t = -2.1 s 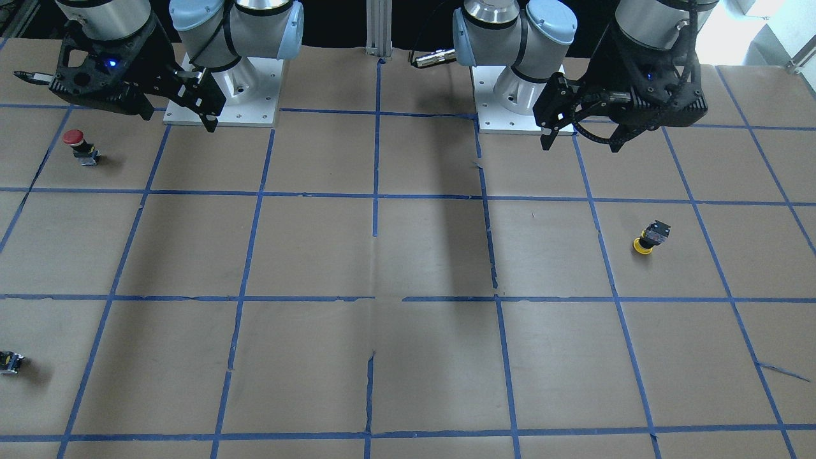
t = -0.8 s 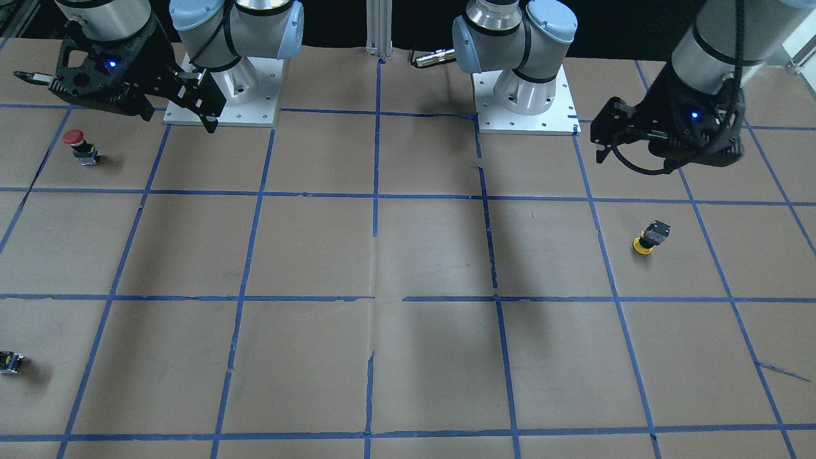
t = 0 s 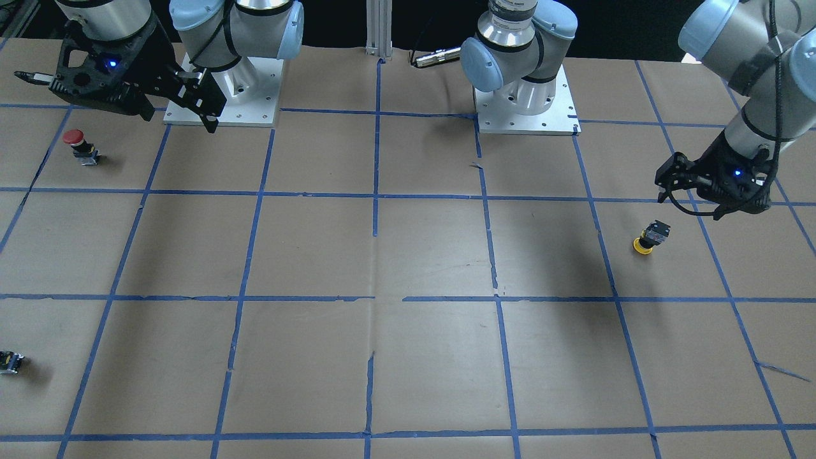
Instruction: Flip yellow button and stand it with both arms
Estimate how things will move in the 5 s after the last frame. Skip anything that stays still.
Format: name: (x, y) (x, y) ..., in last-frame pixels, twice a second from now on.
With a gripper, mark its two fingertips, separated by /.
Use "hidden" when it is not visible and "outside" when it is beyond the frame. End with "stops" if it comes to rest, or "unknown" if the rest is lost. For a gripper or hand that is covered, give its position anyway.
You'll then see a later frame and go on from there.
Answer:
yellow push button: (651, 237) (651, 237) (651, 237) (651, 237) (651, 237) (653, 237) (626, 232) (565, 220) (505, 208) (417, 161) (352, 126)
robot's left gripper: (712, 214)/(661, 198) (688, 222)/(643, 208) (687, 243)/(645, 228) (679, 243)/(639, 228) (674, 240)/(638, 228) (667, 239)/(643, 231) (670, 232)/(651, 226) (627, 217)/(609, 209) (516, 209)/(502, 197) (416, 171)/(407, 158) (354, 119)/(346, 102)
robot's right gripper: (211, 129)/(153, 118) (211, 129)/(152, 117) (211, 128)/(152, 117) (212, 128)/(153, 117) (210, 129)/(152, 116) (209, 111)/(150, 98) (216, 107)/(159, 95) (214, 110)/(156, 99) (217, 112)/(162, 100) (234, 131)/(194, 112) (232, 141)/(213, 112)

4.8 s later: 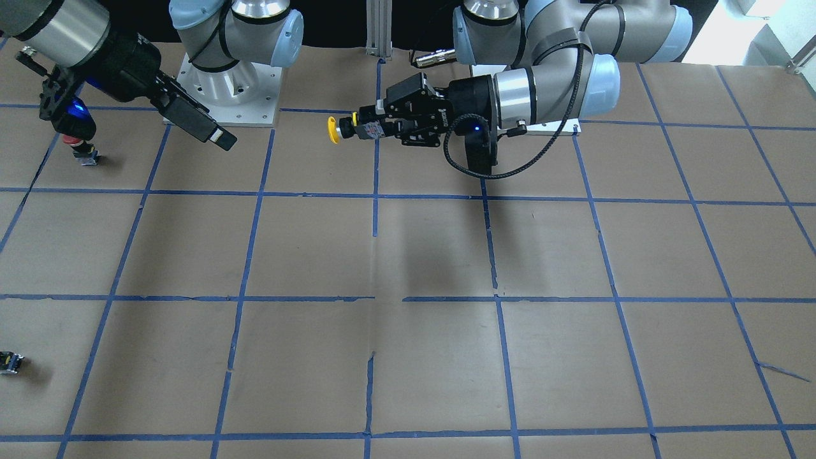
yellow push button: (356, 128) (342, 122) (328, 116) (317, 110) (316, 108) stops
robot's left gripper: (370, 133)/(362, 118) (336, 109)/(329, 91) (331, 118)/(323, 102) (330, 114)/(322, 99) (329, 111)/(322, 95) stops
robot's right gripper: (232, 143)/(207, 117) (244, 145)/(236, 110) (257, 157)/(261, 116) (271, 157)/(276, 113) (280, 133)/(283, 89) (291, 118)/(293, 75) (296, 114)/(297, 72) (297, 116)/(299, 74) (300, 117)/(303, 81) (306, 110)/(307, 91) (306, 110)/(307, 90)

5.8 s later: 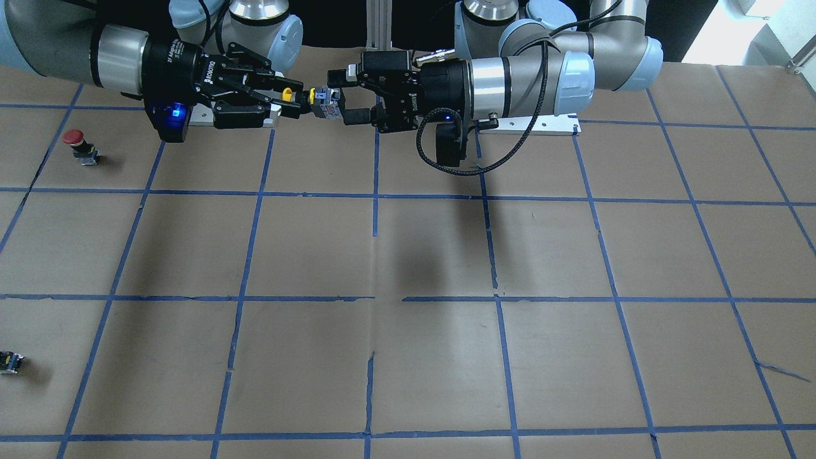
yellow push button: (312, 101) (272, 115) (232, 128) (172, 142) (95, 156) (56, 180) (29, 205) (25, 224) (22, 244) (25, 254) (31, 259)
robot's left gripper: (342, 115)/(328, 83) (374, 135)/(364, 102) (420, 178)/(407, 155) (460, 206)/(433, 194) (499, 198)/(457, 194) (557, 151)/(501, 151) (576, 153)/(515, 147) (584, 181)/(521, 173) stops
robot's right gripper: (302, 110)/(304, 91) (279, 112)/(280, 93) (234, 128)/(232, 112) (157, 145)/(148, 136) (90, 157)/(68, 157) (60, 175)/(34, 184) (28, 202)/(4, 216) (9, 224)/outside (20, 239)/outside (31, 251)/(12, 268) (33, 251)/(16, 268)

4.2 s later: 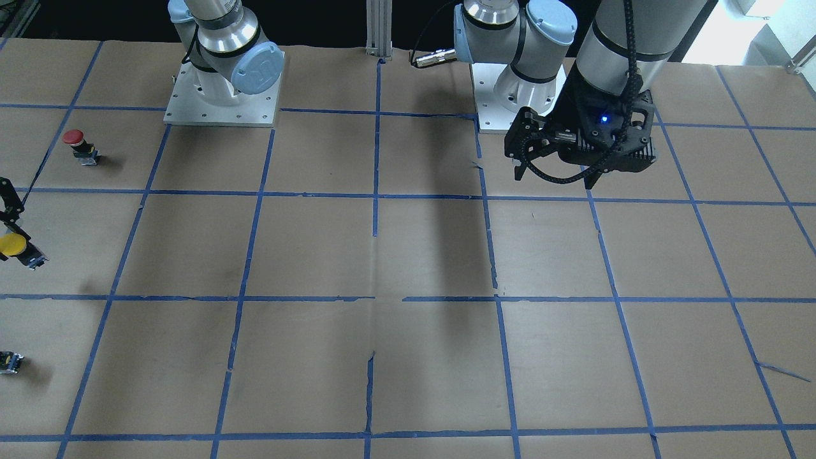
yellow push button: (20, 250) (28, 256) (32, 259) (35, 260) (38, 261) stops
robot's right gripper: (24, 243)/(3, 260) (34, 252)/(15, 269) (34, 250)/(17, 268) (35, 251)/(20, 268) (38, 252)/(23, 270) (40, 253)/(26, 270) (42, 245)/(18, 276) (31, 244)/(2, 275) (11, 228)/outside (38, 190)/outside (122, 165)/(61, 171)

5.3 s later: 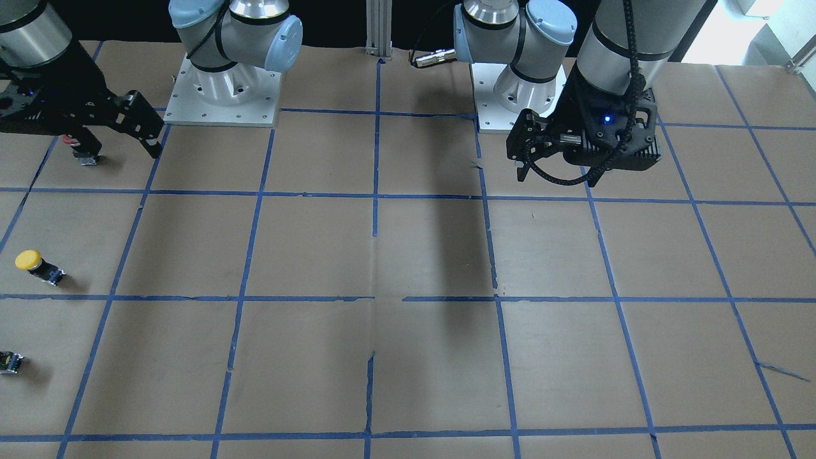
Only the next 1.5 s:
robot's right gripper: (157, 155)/(100, 152) (208, 129)/(149, 119) (234, 126)/(176, 117) (218, 138)/(159, 127)

